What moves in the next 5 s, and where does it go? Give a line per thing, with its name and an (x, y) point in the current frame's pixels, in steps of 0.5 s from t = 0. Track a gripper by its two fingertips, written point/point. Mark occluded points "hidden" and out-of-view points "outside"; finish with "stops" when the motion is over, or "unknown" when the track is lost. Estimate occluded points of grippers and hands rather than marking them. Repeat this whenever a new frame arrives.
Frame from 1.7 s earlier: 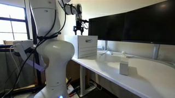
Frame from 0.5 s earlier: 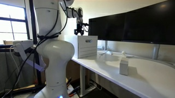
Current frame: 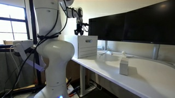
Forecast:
small white printed box: hidden (80, 38) (81, 36) (81, 33) (80, 30) (80, 27) (83, 27) (86, 28) (89, 30) (91, 30) (92, 31)
gripper: (81, 38)/(78, 38) (81, 38)/(78, 38) (80, 36)/(77, 36) (80, 32)/(77, 33) (80, 29)/(77, 30) (82, 26)/(78, 27) (85, 25)/(81, 26) (89, 27)/(84, 28) (92, 29)/(87, 30) (93, 28)/(89, 29) (95, 29)/(90, 31)

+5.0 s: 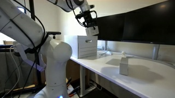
small white printed box: (92, 31) (92, 32) (92, 33) (97, 37) (101, 42) (105, 50) (110, 54) (115, 56) (118, 57) (120, 57) (120, 59)
gripper: (95, 29)/(90, 31) (94, 30)/(90, 31) (95, 31)/(90, 32) (99, 34)/(95, 35) (103, 41)/(98, 42) (109, 50)/(103, 50) (113, 54)/(108, 54) (118, 56)/(113, 55) (121, 57)/(116, 57) (124, 57)/(118, 57) (124, 57)/(118, 57)

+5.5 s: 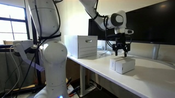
gripper: (125, 57)/(117, 56) (126, 56)/(117, 55) (127, 56)/(117, 55) (126, 57)/(116, 56) (126, 57)/(115, 56) (126, 57)/(115, 56) (127, 56)/(116, 55) (128, 52)/(116, 51) (132, 39)/(121, 41) (130, 39)/(120, 41) (119, 35)/(111, 37)

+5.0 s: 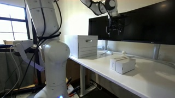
gripper: (119, 35)/(111, 37) (121, 36)/(112, 38) (121, 36)/(112, 38) (121, 36)/(112, 38) (120, 36)/(112, 38) (114, 34)/(107, 35) (100, 32)/(94, 33) (98, 32)/(93, 33) (92, 32)/(88, 32) (87, 31)/(83, 31) (86, 33)/(83, 33)

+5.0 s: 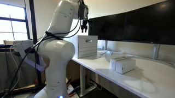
gripper: (86, 33)/(83, 33) (86, 32)/(83, 32) (84, 33)/(82, 33) (79, 36)/(76, 36) (82, 37)/(79, 37) (81, 38)/(79, 39) (80, 39)/(79, 39) (80, 39)/(79, 39) (80, 37)/(78, 37) (79, 34)/(78, 34) (78, 32)/(77, 32)

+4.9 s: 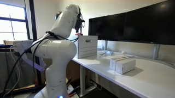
small red box: (79, 38) (79, 38) (79, 38) (79, 37) (79, 37) (79, 37) (79, 37) (79, 35) (79, 34) (78, 32) (77, 31)
gripper: (78, 32)/(77, 33) (78, 32)/(77, 32) (80, 33)/(78, 33) (81, 35)/(80, 36) (82, 37)/(81, 37) (82, 37)/(81, 38) (81, 37)/(81, 37) (81, 35)/(81, 35) (81, 33)/(81, 33) (80, 31)/(80, 32) (80, 31)/(79, 32)

